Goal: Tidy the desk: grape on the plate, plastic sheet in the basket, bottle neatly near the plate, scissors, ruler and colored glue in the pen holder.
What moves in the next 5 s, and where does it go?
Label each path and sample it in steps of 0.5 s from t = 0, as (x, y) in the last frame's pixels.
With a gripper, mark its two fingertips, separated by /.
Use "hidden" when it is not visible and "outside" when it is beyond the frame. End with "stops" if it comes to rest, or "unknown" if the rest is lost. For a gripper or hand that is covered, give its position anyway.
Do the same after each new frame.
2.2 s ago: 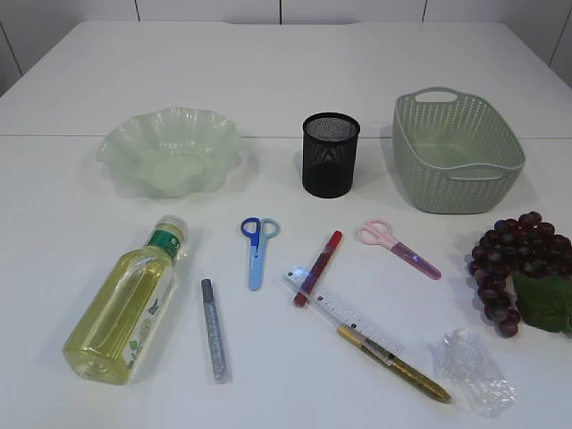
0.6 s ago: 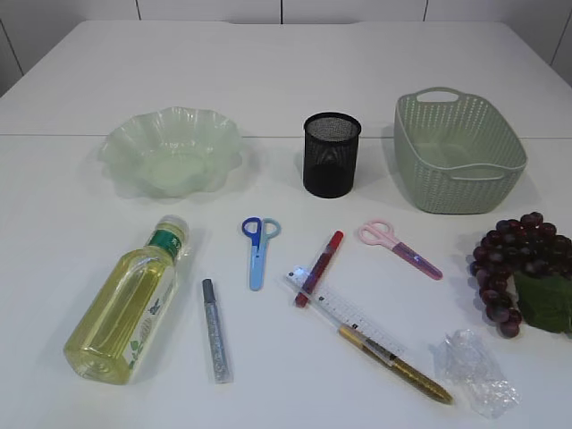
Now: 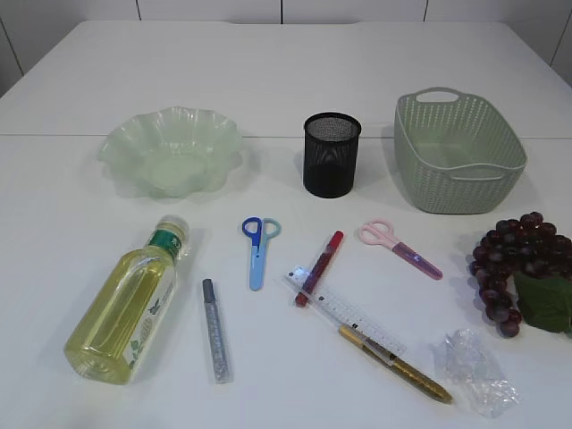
bunch of dark red grapes: (527, 270) (527, 270) (527, 270) (527, 270) (527, 270) (527, 270) (527, 270) (527, 270) (530, 267) (543, 249) (557, 231)
robot's right gripper: outside outside outside (565, 223)/outside (563, 242)/outside (550, 258)/outside (536, 272)/outside (538, 278)/outside (550, 281)/(569, 280) (570, 254)/outside outside

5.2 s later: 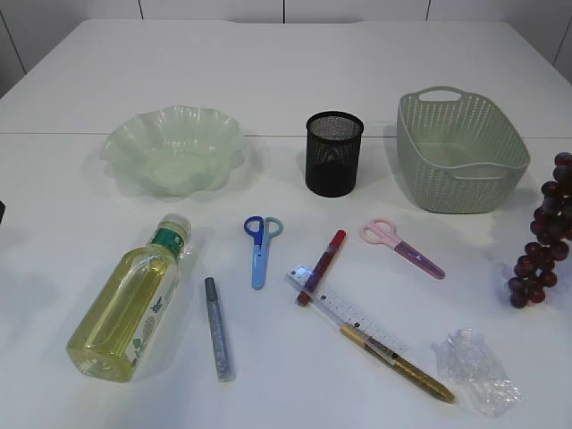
bunch of dark red grapes: (561, 225) (560, 174) (490, 146) (435, 138) (413, 135) (410, 134) (407, 133) (409, 131) (411, 129) (414, 129) (419, 138)
robot's left gripper: outside outside/(0, 222) (15, 212)/(51, 212) (162, 124)/(189, 144) (264, 145)/(298, 175) (285, 127)/(330, 175) (325, 126)/(368, 178) (335, 124)/(380, 172) (346, 87)/(386, 128) (358, 97)/(375, 115) (360, 99)/(374, 113)
robot's right gripper: outside outside (527, 133)/(546, 130) (433, 139)/(451, 137) (421, 119)/(439, 119) (416, 117)/(433, 117) (415, 116)/(433, 116) (407, 114)/(424, 114) (410, 117)/(427, 117) (409, 118)/(426, 118) (415, 132)/(431, 131)

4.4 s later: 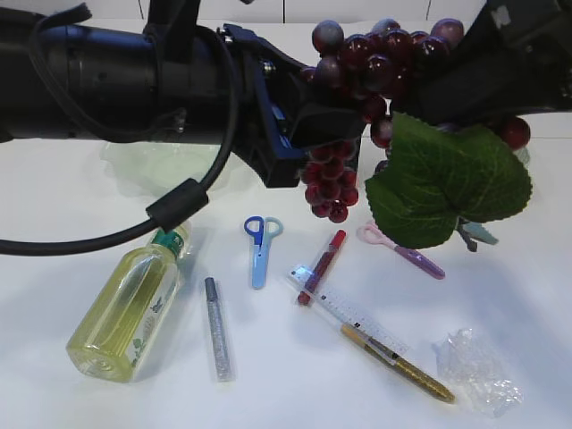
bunch of dark red grapes: (414, 128) (419, 136) (410, 149) (385, 161) (343, 148) (287, 105) (228, 63) (169, 56) (193, 87) (180, 109) (181, 130)
robot's left gripper: (357, 96)/(376, 116) (360, 99)/(374, 113) (361, 100)/(374, 114) (359, 100)/(371, 113) (355, 99)/(367, 112) (314, 75)/(327, 86) outside outside (183, 64)/(194, 67) (166, 80)/(177, 82) (156, 91)/(179, 96)
robot's right gripper: (410, 118)/(426, 118) (412, 128)/(429, 127) (422, 151)/(447, 148) (454, 183)/(490, 166) (492, 188)/(532, 166) (550, 177)/outside (550, 177)/outside (551, 177)/outside (554, 187)/outside (557, 203)/outside (556, 202)/outside

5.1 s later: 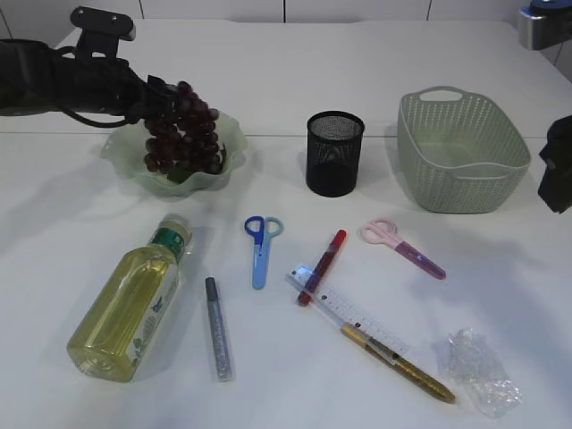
robot's left gripper: (153, 90)/(182, 97) (134, 70)/(168, 78) (74, 64)/(112, 76) (77, 63)/(116, 75) (155, 52)/(188, 54) (200, 53)/(227, 45) (199, 90)/(226, 88) (133, 113)/(165, 117) (84, 152)/(118, 158) (8, 188)/(46, 196) outside/(37, 193)
robot's right gripper: (556, 202)/outside (556, 201)/outside (556, 201)/outside (556, 201)/outside (556, 201)/outside (556, 201)/outside (554, 201)/outside (552, 205)/outside (543, 207)/outside (547, 314)/outside (483, 339)/(535, 316)

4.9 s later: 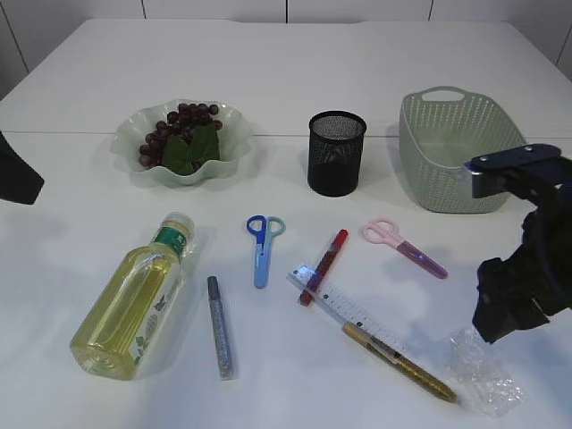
crumpled clear plastic sheet: (479, 373) (486, 373) (492, 374) (495, 378) (490, 376) (479, 330) (469, 196) (468, 115) (446, 141) (440, 150) (438, 150)
robot's left gripper: outside/(37, 193) outside/(37, 193) outside/(37, 193) outside/(37, 193) outside/(37, 193) outside/(37, 193) (0, 182)/(39, 188) (0, 181)/(38, 187) (0, 182)/(38, 188) (3, 174)/(41, 180) (3, 186)/(41, 191)
robot's right gripper: (488, 333)/(540, 309) (465, 362)/(515, 340) (456, 377)/(503, 354) (457, 384)/(497, 365) (470, 382)/(487, 374) (469, 345)/(484, 338) (460, 180)/(475, 177) (463, 111)/(477, 109) (446, 126)/(486, 120) (470, 102)/(517, 96) (509, 164)/(562, 159)

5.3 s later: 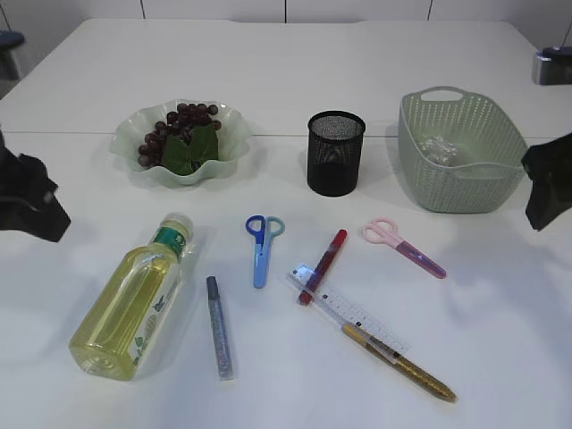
bottle of yellow liquid: (129, 304) (129, 304) (129, 304) (129, 304) (129, 304) (129, 304) (129, 303) (130, 299) (131, 296) (121, 284) (67, 255)
robot's left gripper: (29, 221)/(64, 230) (107, 256)/(146, 268) (110, 271)/(163, 281) (108, 286)/(160, 298) (117, 283)/(168, 293) (114, 287)/(167, 298) (117, 304)/(168, 315) (125, 310)/(164, 319) (123, 302)/(159, 312) (114, 285)/(149, 298) (69, 286)/(105, 297)
robot's right gripper: (537, 220)/outside (545, 258)/outside (540, 249)/outside (538, 249)/outside (535, 248)/outside stops

